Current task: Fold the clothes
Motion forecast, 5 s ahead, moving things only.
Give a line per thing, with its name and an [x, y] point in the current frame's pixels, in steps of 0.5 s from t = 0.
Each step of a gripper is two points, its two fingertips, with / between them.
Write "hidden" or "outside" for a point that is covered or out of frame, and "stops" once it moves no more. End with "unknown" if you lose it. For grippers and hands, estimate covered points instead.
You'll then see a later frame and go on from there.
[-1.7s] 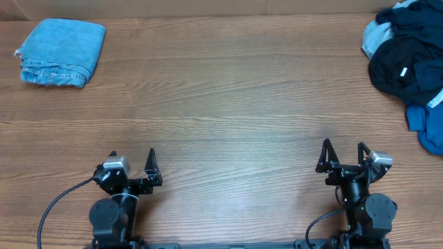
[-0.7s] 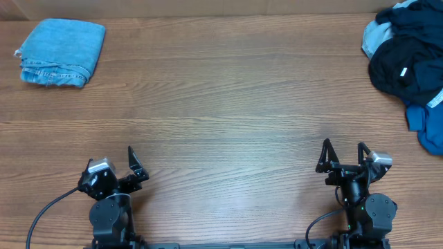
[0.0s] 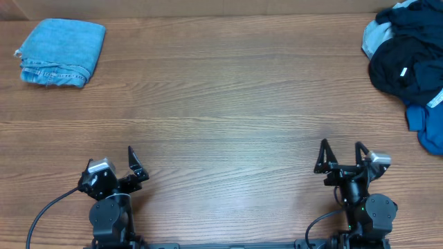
black shirt with white tag: [406, 68] [406, 68] [406, 68] [406, 68] [406, 68] [406, 68] [406, 68] [406, 68] [406, 68] [408, 66] [417, 62]
robot's right gripper: [321, 140]/[354, 142] [325, 131]/[357, 134] [336, 53]/[371, 65] [427, 39]/outside [419, 46]/outside [393, 44]/[422, 61] outside outside outside outside outside

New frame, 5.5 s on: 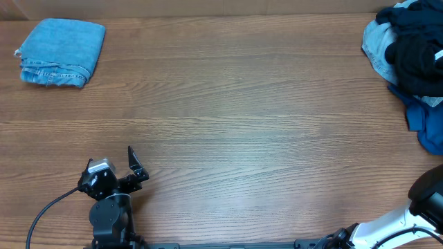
black shirt with white tag: [418, 66] [421, 47] [422, 39] [387, 52] [332, 70] [276, 88] [257, 101] [263, 109] [267, 114] stops
dark navy garment: [418, 25] [413, 22] [401, 29] [361, 40] [301, 47] [242, 54] [236, 63] [266, 73] [282, 83] [277, 93] [277, 93]
robot's right gripper: outside outside outside outside outside outside outside outside outside [371, 26]/[393, 43] [306, 90]/[330, 103]

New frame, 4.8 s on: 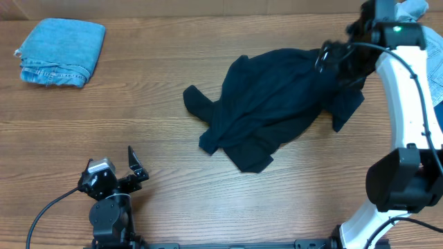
dark navy garment: [277, 93] [277, 93] [277, 93] [277, 93] [312, 65] [372, 33] hidden [405, 15] hidden hidden [435, 66]
robot's right gripper: [312, 69]/[337, 82] [298, 93]/[320, 105] [296, 93]/[315, 105] [304, 92]/[305, 93] [332, 37]/[332, 37] outside outside outside outside [286, 54]/[314, 59] [234, 102]/[261, 96]

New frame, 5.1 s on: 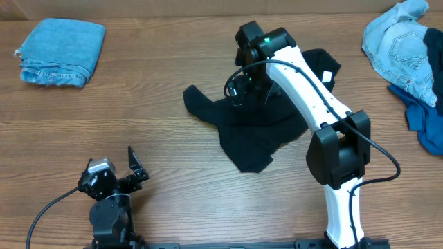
black shirt with white tag: [267, 113] [267, 113] [267, 113] [267, 112] [270, 103] [298, 54] [300, 58] [247, 78] [302, 63] [301, 71] [253, 89]
robot's right gripper: [235, 104]/[262, 98] [321, 49]/[349, 63] [329, 55]/[349, 71] [325, 65]/[337, 75] [320, 55]/[320, 56] outside outside outside outside outside [138, 55]/[159, 34]

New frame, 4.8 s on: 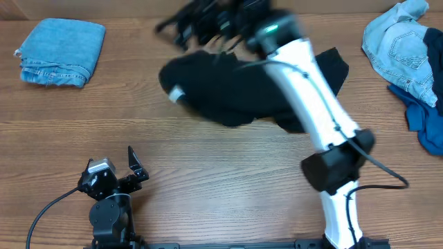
robot's left gripper: [92, 161]/[129, 148] [92, 161]/[129, 148] [92, 161]/[129, 148] [99, 147]/[137, 139] [104, 113]/[142, 107] [153, 55]/[181, 51] [205, 93]/[236, 91] [209, 118]/[238, 106] [220, 130]/[241, 115] [216, 126]/[233, 114] [222, 119]/[228, 114]
robot's right gripper: [155, 36]/[176, 19] [208, 28]/[239, 17] [302, 39]/[336, 48] [306, 41]/[339, 53] [300, 56]/[331, 68] [294, 71]/[324, 84] [267, 88]/[297, 95] [307, 80]/[333, 95] [311, 80]/[336, 97] stops

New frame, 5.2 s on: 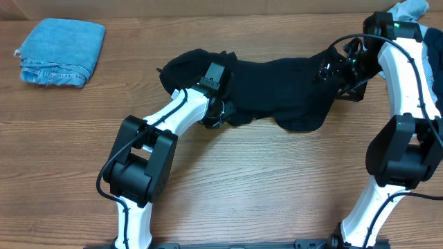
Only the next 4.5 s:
black shirt with white tag: [255, 89] [255, 92] [235, 95] [234, 95] [234, 95] [234, 95] [246, 97] [249, 100] stops
robot's left gripper: [225, 117]/[225, 117] [190, 88]/[190, 88] [155, 86]/[156, 86] [150, 86]/[150, 85] [151, 86]/[152, 85] [151, 86]/[152, 85] [148, 88]/[154, 84] [147, 89]/[160, 81] [178, 105]/[188, 102] [184, 104]/[198, 101]
robot's right gripper: [312, 83]/[335, 97] [313, 84]/[337, 97] [311, 89]/[338, 102] [293, 96]/[301, 99] [286, 112]/[286, 112] [292, 114]/[292, 114] [331, 106]/[331, 106] [331, 91]/[346, 99] [293, 101]/[310, 109] [283, 109]/[303, 115]

